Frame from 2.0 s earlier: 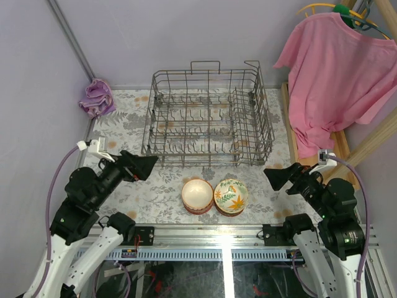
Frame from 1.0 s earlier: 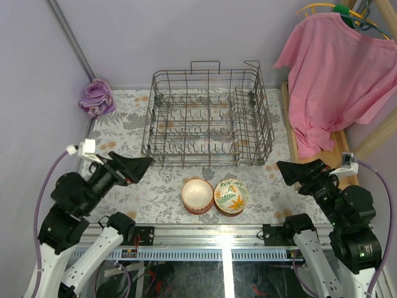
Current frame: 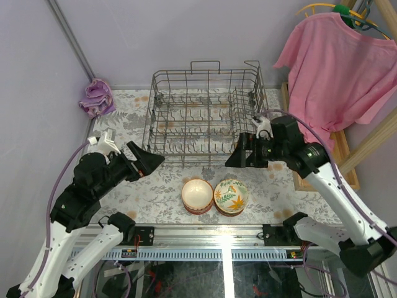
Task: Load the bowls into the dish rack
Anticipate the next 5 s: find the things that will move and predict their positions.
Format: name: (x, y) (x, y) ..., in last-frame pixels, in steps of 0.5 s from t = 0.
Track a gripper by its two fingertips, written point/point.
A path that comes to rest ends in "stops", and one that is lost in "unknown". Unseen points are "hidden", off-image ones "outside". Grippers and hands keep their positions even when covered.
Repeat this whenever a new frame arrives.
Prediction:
white bowl with dark stripes: (197, 194) (197, 194) (197, 194) (197, 194) (197, 194) (197, 194) (197, 194) (197, 194) (198, 193) (197, 184) (198, 158)
robot's left gripper: (149, 163)/(163, 157) (136, 162)/(152, 154) (136, 166)/(152, 159) (136, 170)/(152, 163) (136, 171)/(152, 164) (135, 173)/(151, 166) (134, 174)/(151, 167) (134, 174)/(151, 167) (136, 174)/(152, 167) (134, 167)/(151, 160) (132, 167)/(149, 159)
robot's right gripper: (226, 163)/(241, 164) (217, 174)/(234, 168) (204, 184)/(222, 178) (189, 201)/(207, 191) (183, 210)/(198, 199) (184, 208)/(193, 201) (182, 208)/(188, 203) (186, 204)/(186, 204) (186, 201)/(186, 201) (182, 192)/(182, 192) (185, 185)/(185, 185)

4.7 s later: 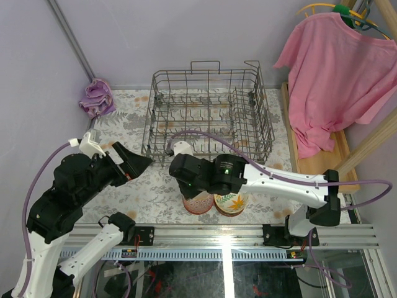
white bowl with dark stripes: hidden (198, 158) (185, 115) (170, 90) (160, 92) (160, 96) (163, 98) (164, 99) (164, 99) (164, 100) (164, 102)
robot's right gripper: (182, 190)/(182, 190) (186, 166)/(186, 166) (181, 88)/(181, 88) (163, 83)/(163, 83) (158, 88)/(158, 88) (158, 94)/(158, 94) (163, 92)/(163, 92) (164, 94)/(164, 94) (163, 94)/(163, 94) (163, 96)/(163, 96) (163, 98)/(163, 98)

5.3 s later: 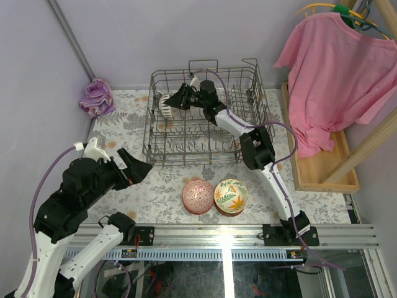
robot's left gripper: (132, 171)/(151, 165) (132, 171)/(151, 165) (132, 171)/(150, 165) (129, 167)/(147, 161) (127, 166)/(146, 160) (129, 162)/(149, 155) (135, 163)/(154, 155) (145, 171)/(163, 163) (152, 188)/(170, 182) stops
robot's right gripper: (164, 103)/(165, 104) (162, 102)/(166, 104) (160, 98)/(168, 102) (160, 88)/(169, 90) (179, 103)/(191, 104) (211, 137)/(219, 137) (222, 163)/(230, 160) (230, 178)/(240, 175) (225, 183)/(237, 182) (208, 190)/(225, 185) (211, 209)/(221, 203)

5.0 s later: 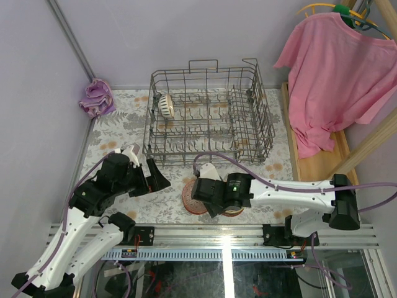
bowl with orange flowers and green leaves: (231, 196) (231, 196) (231, 196) (231, 195) (232, 192) (227, 178) (216, 154) (205, 130) (191, 105) (180, 97) (175, 94)
robot's left gripper: (152, 188)/(170, 184) (151, 186)/(169, 182) (151, 186)/(169, 182) (151, 187)/(169, 183) (151, 187)/(169, 183) (150, 187)/(168, 183) (149, 186)/(168, 183) (148, 186)/(166, 183) (143, 187)/(162, 184) (139, 189)/(158, 185) (137, 190)/(156, 186)
robot's right gripper: (211, 209)/(221, 203) (217, 206)/(224, 201) (218, 203)/(220, 202) (218, 201)/(219, 200) (218, 198)/(219, 198) (215, 191)/(216, 191) (215, 177)/(215, 177) (202, 132)/(203, 132) (192, 96)/(192, 96) (182, 89)/(182, 89) (178, 88)/(178, 88)

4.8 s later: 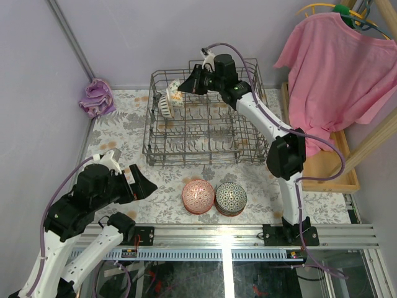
bowl with orange flowers and green leaves: (175, 94) (176, 96) (178, 97) (181, 98) (182, 100) (183, 102) (185, 105) stops
robot's left gripper: (137, 190)/(156, 186) (136, 190)/(155, 186) (135, 190)/(154, 186) (134, 190)/(154, 187) (134, 190)/(154, 187) (135, 190)/(155, 186) (135, 190)/(155, 186) (135, 190)/(155, 186) (134, 187)/(154, 183) (135, 185)/(155, 180) (144, 182)/(163, 178)
robot's right gripper: (179, 88)/(179, 88) (180, 89)/(180, 89) (181, 91)/(182, 91) (184, 92)/(185, 92) (185, 93)/(186, 94) (186, 97)/(187, 98) (185, 97)/(189, 99) (184, 97)/(191, 99) (187, 86)/(200, 88) (202, 110)/(216, 110) (219, 144)/(231, 142)

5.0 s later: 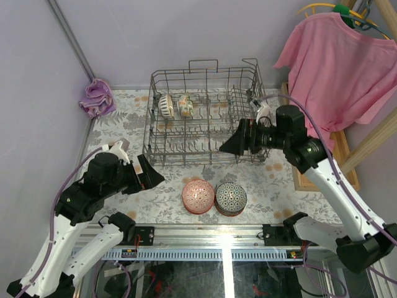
dark geometric patterned bowl: (231, 197) (231, 197) (231, 197) (231, 197) (231, 197) (231, 196) (230, 194) (228, 185) (223, 162) (211, 120) (199, 99)
robot's left gripper: (145, 182)/(163, 178) (152, 187)/(170, 182) (157, 188)/(174, 182) (157, 187)/(174, 182) (157, 186)/(175, 181) (157, 186)/(175, 181) (157, 186)/(175, 182) (156, 187)/(174, 183) (156, 188)/(174, 184) (156, 189)/(173, 185) (154, 191)/(171, 187)
robot's right gripper: (220, 147)/(232, 145) (226, 172)/(238, 172) (226, 187)/(240, 183) (216, 202)/(228, 193) (217, 205)/(224, 200) (218, 203)/(219, 202) (218, 202)/(219, 201) (211, 193)/(212, 193) (207, 174)/(208, 173) (202, 115)/(203, 115) (195, 92)/(195, 92)

